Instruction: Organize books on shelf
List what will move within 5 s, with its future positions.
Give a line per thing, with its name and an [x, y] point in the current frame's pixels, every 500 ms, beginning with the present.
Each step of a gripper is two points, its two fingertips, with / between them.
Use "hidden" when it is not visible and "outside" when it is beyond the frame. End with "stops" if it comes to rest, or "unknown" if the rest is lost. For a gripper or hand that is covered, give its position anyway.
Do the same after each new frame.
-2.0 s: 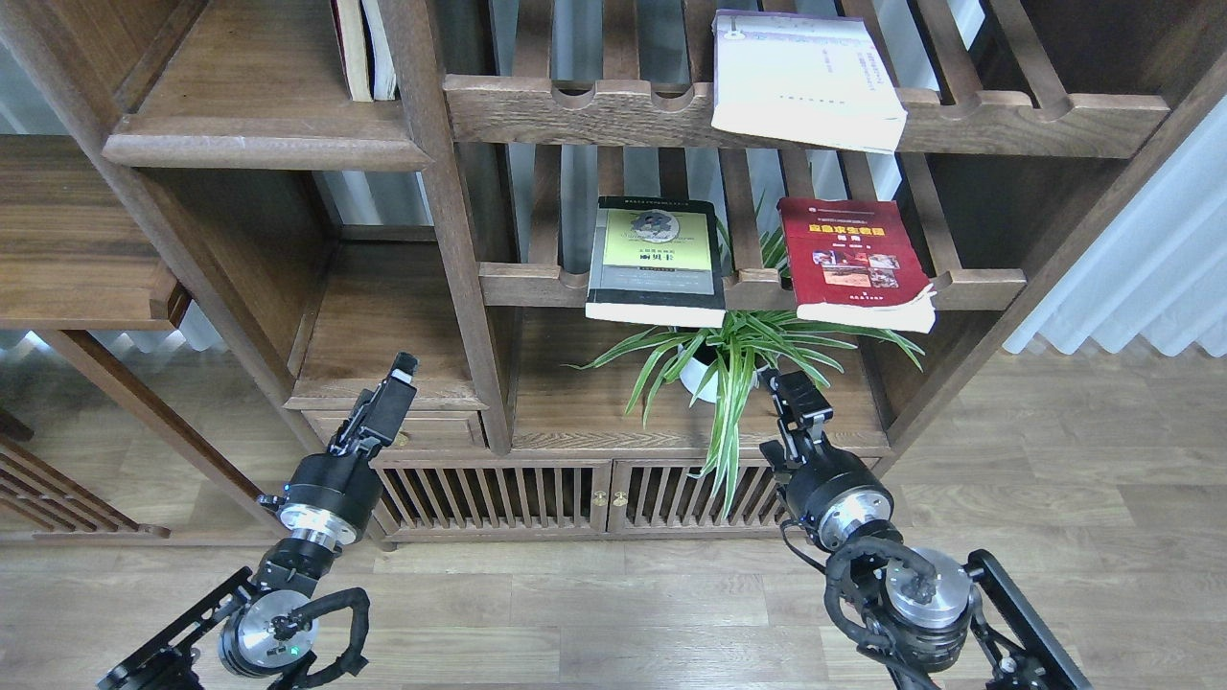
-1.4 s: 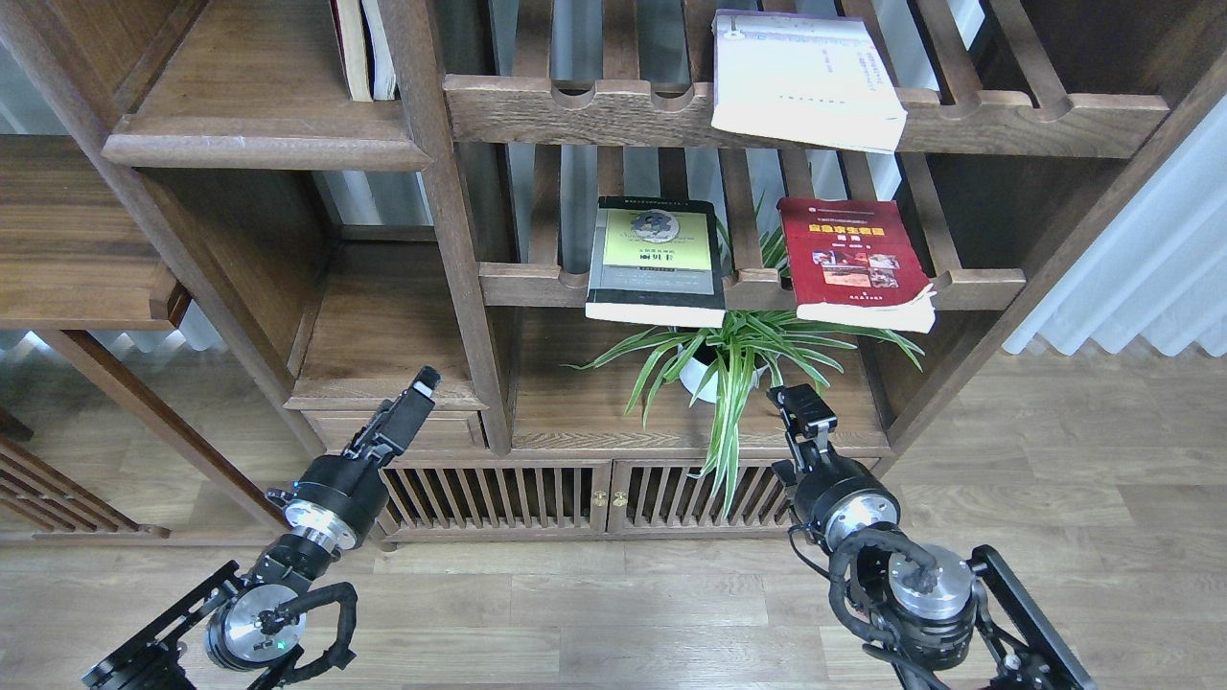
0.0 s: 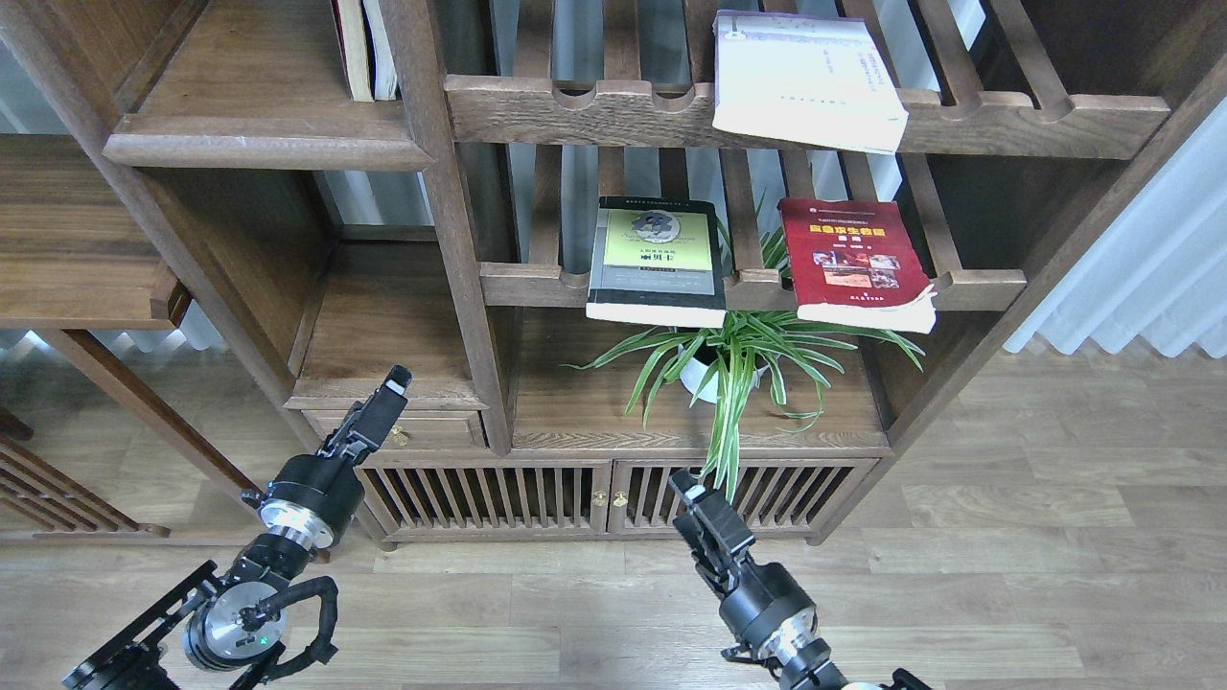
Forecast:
red book: [855, 263] [855, 263] [855, 263] [855, 263] [855, 263] [855, 263] [858, 255] [869, 252] [763, 382] [690, 503] [628, 546]
robot's left gripper: [358, 363]/[424, 412] [339, 364]/[408, 411] [331, 369]/[401, 415] [329, 367]/[399, 411] [319, 364]/[391, 408] [320, 364]/[392, 408] [316, 373]/[389, 416] [318, 374]/[390, 417] [339, 363]/[413, 406] [363, 386]/[438, 431] [376, 445]/[453, 483]
robot's right gripper: [709, 477]/[643, 518] [731, 400]/[667, 444] [745, 398]/[685, 446] [802, 323]/[729, 348] [865, 298]/[790, 304] [865, 316]/[814, 317] [852, 294]/[849, 294] [877, 281]/[873, 281] [750, 438]/[747, 439] [727, 553]/[722, 556] [652, 583]/[645, 587]

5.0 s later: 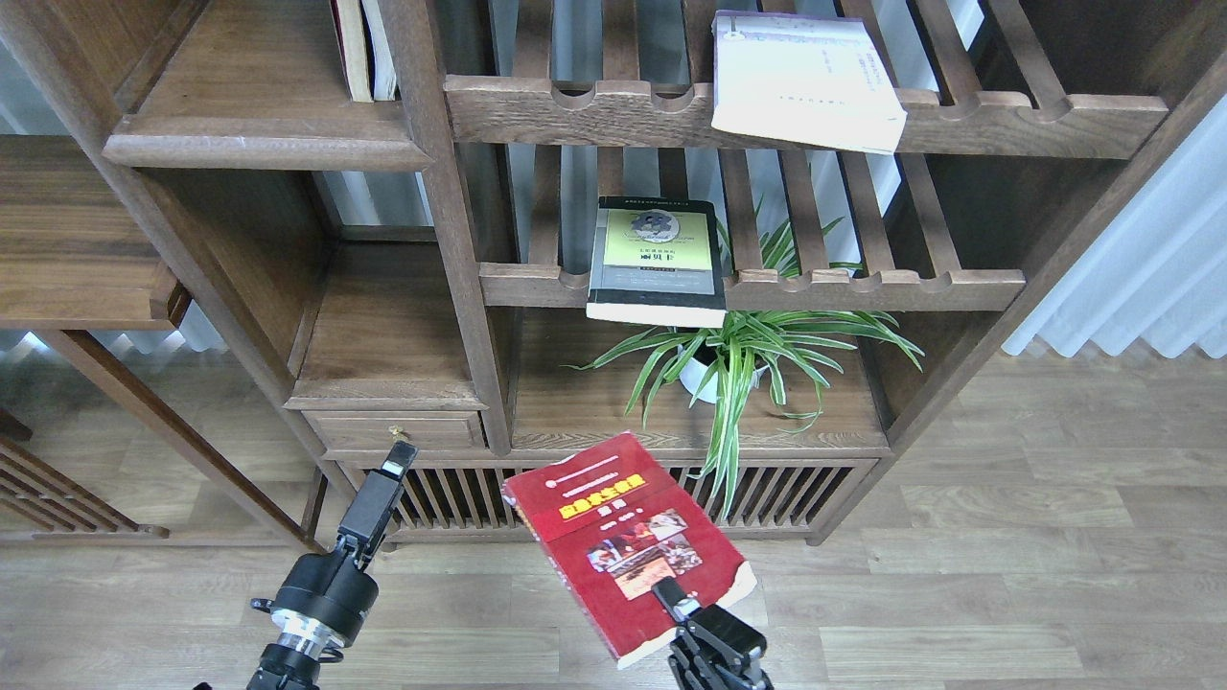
red book: [627, 546] [575, 546] [565, 554] [563, 558] [564, 563] [549, 571] [428, 501] [194, 284] [109, 21] [73, 8] [97, 0]
robot's left gripper: [376, 445]/[453, 483] [408, 454]/[486, 489] [463, 479]/[539, 518] [505, 488]/[540, 506] [535, 532]/[557, 548] [523, 544]/[531, 549] [381, 450]/[389, 455] [171, 222]/[178, 228] outside outside outside
robot's right gripper: [651, 583]/[644, 587] [608, 582]/[600, 587] [592, 588]/[584, 594] [592, 592]/[583, 598] [590, 602]/[582, 608] [596, 598]/[576, 613] [651, 558]/[580, 606] [649, 557]/[580, 607] [651, 561]/[583, 611] [650, 560]/[582, 610] [652, 512]/[583, 560]

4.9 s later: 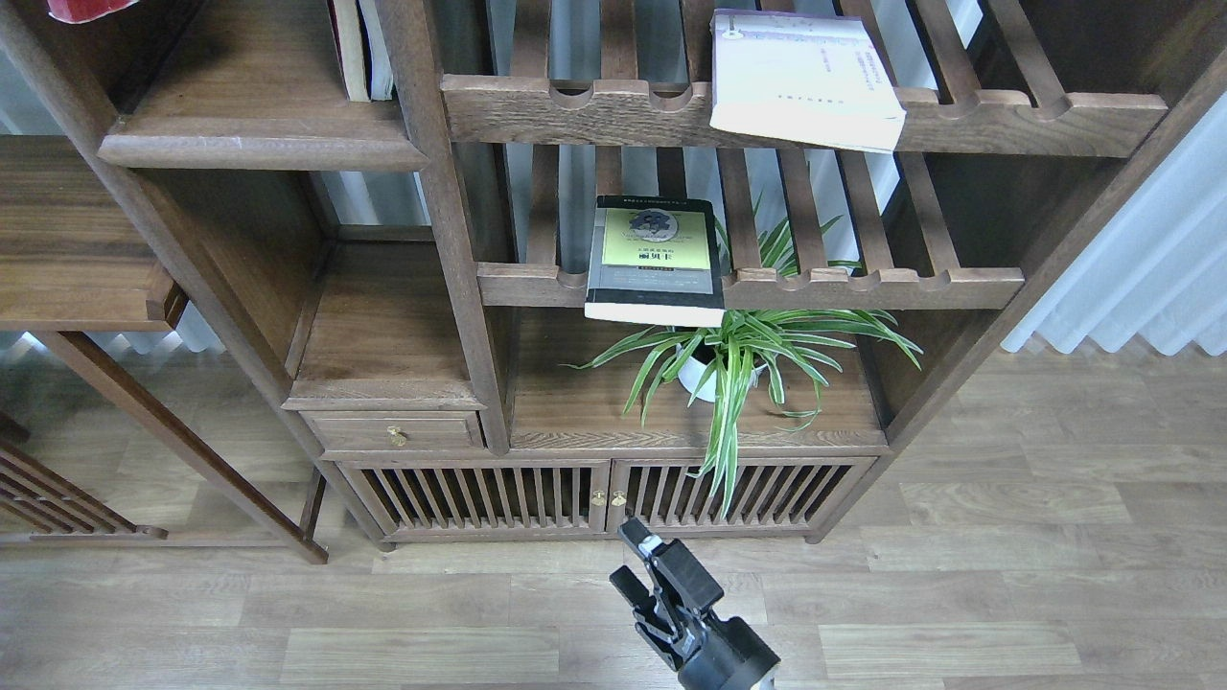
red book: [88, 0] [171, 0] hidden hidden [285, 38] [300, 44] stops
robot's left gripper: outside outside outside outside outside outside outside [165, 119]/[230, 213] [153, 129]/[221, 221] [148, 120]/[221, 213] [178, 131]/[249, 220]
robot's right gripper: [651, 518]/[583, 567] [662, 463]/[593, 508] [662, 398]/[591, 440] [665, 381]/[592, 421] [671, 375]/[598, 413] [689, 369]/[614, 404] [717, 354]/[640, 384] [788, 236]/[692, 268] [792, 165]/[693, 198] [818, 108]/[716, 138] [849, 97]/[775, 111]

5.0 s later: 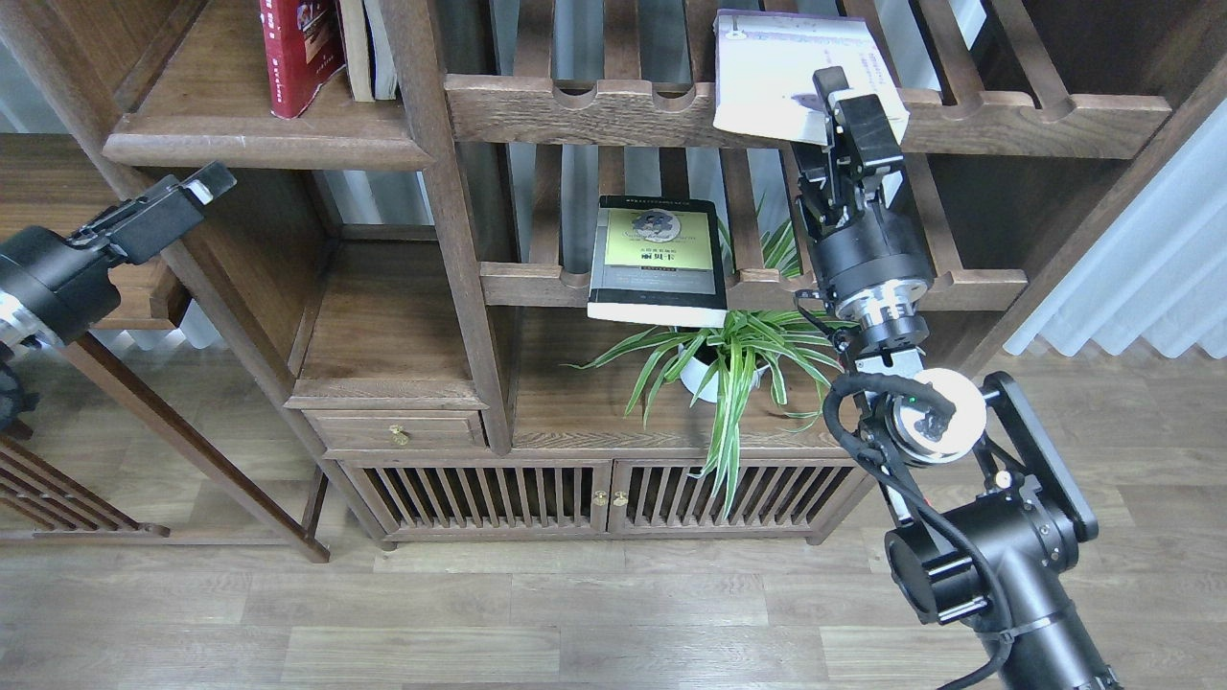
white book: [805, 81] [805, 81] [810, 91] [826, 122] [905, 238] [972, 355] [831, 458] [690, 505] [640, 552] [625, 567] [611, 548]
robot's left gripper: [180, 132]/[251, 221] [187, 137]/[258, 225] [185, 136]/[256, 224] [209, 157]/[280, 241] [294, 296]/[358, 362] [413, 379]/[475, 436] [483, 418]/[548, 456] [542, 467]/[603, 514] [574, 510]/[626, 558] [590, 535]/[601, 546] [593, 517]/[593, 517]
robot's right gripper: [849, 97]/[776, 110] [844, 93]/[773, 106] [816, 85]/[811, 86] [831, 138]/[825, 139] [930, 317]/[924, 318] [997, 407]/[990, 407] [829, 510]/[822, 512] [715, 535]/[709, 538] [672, 576]/[665, 580] [655, 599]/[648, 604] [686, 594]/[612, 645]

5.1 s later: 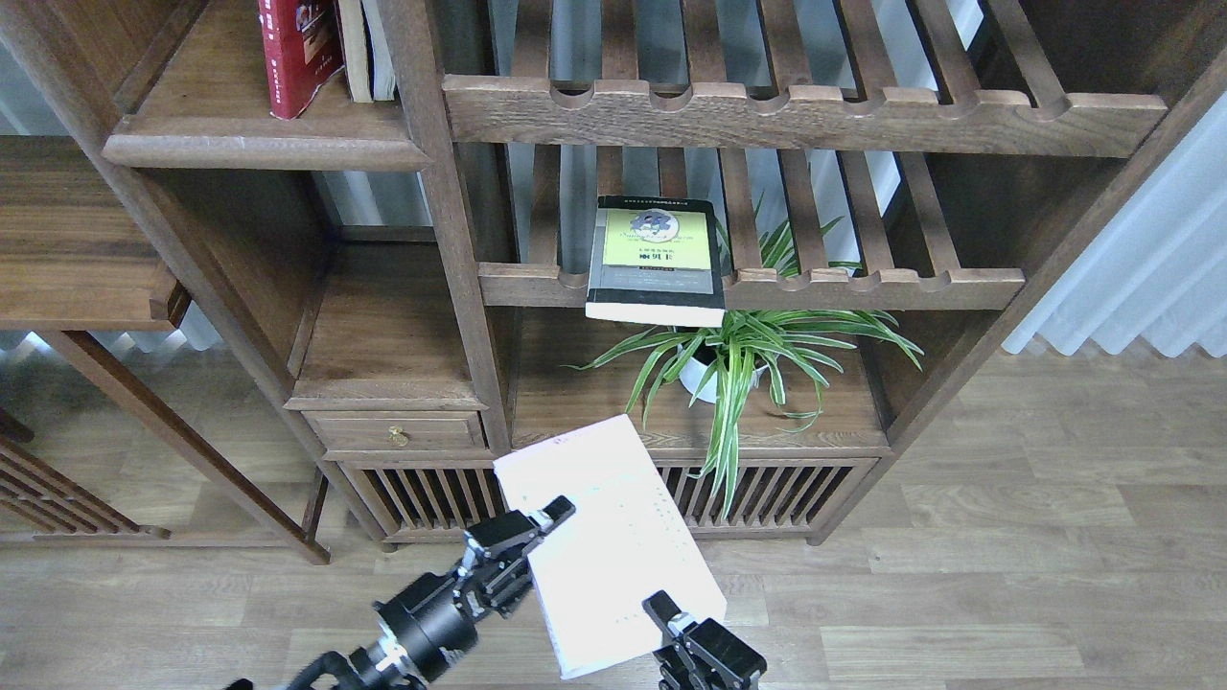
white book: [608, 544] [309, 248] hidden hidden hidden hidden hidden hidden hidden [253, 41] [252, 46]
robot's left gripper: [566, 494]/[566, 494] [297, 217]/[297, 217] outside outside outside outside outside outside outside outside outside/[108, 255]
robot's right gripper: [685, 590]/[611, 641] [685, 588]/[612, 639] [682, 576]/[610, 627] [682, 581]/[610, 631] [673, 565]/[600, 615] [665, 548]/[591, 598] [655, 534]/[581, 584] [651, 535]/[577, 587] [652, 535]/[577, 587] [646, 526]/[572, 577] [650, 430]/[574, 477]

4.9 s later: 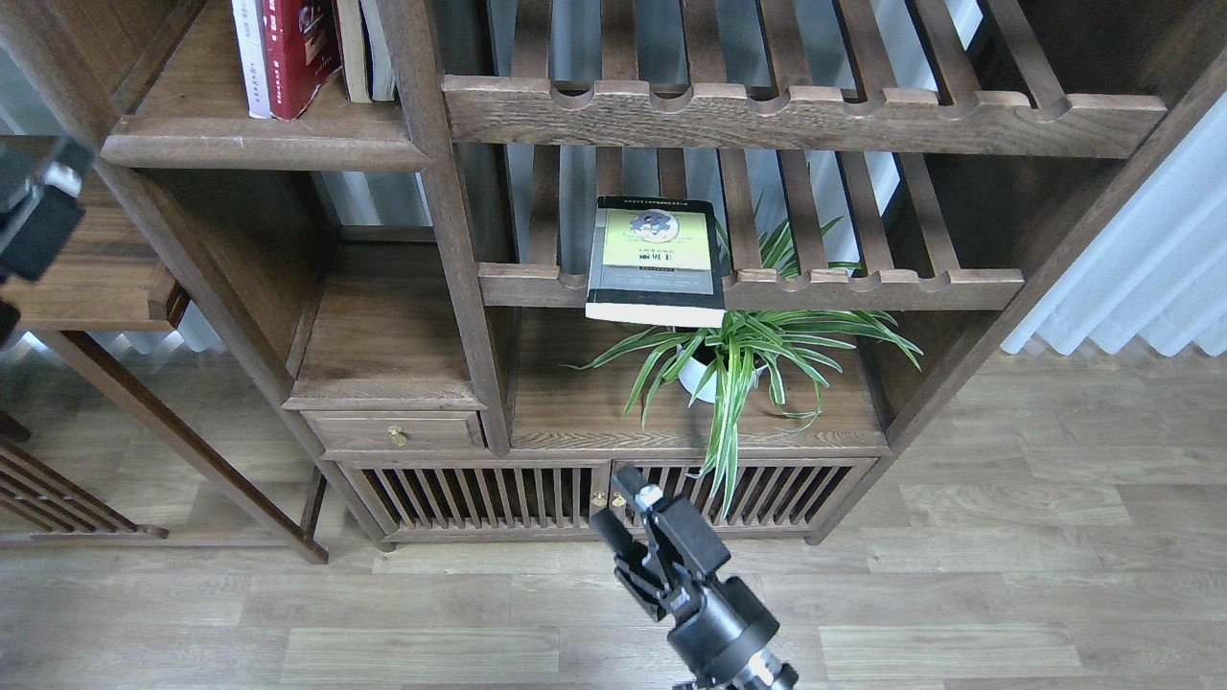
black and green book: [656, 259] [656, 259] [656, 259] [656, 259] [655, 256] [623, 287] [538, 390] [509, 498] [512, 546] [513, 554] [511, 557]
robot's left gripper: [0, 133]/[115, 209] outside/[33, 387] outside/[21, 402] outside/[18, 398] outside/[19, 394] outside/[22, 397] [58, 445]/[154, 483] [173, 439]/[265, 467] [286, 442]/[368, 479] [391, 493]/[456, 534] [437, 504]/[480, 531]
robot's right gripper: [641, 454]/[566, 506] [635, 411]/[565, 459] [631, 324]/[566, 370] [636, 300]/[585, 336] [657, 289]/[622, 307] [656, 282]/[644, 286] [557, 402]/[547, 410] [549, 505]/[540, 516] [548, 554]/[540, 566] [545, 559]/[536, 571] [542, 562]/[533, 575]

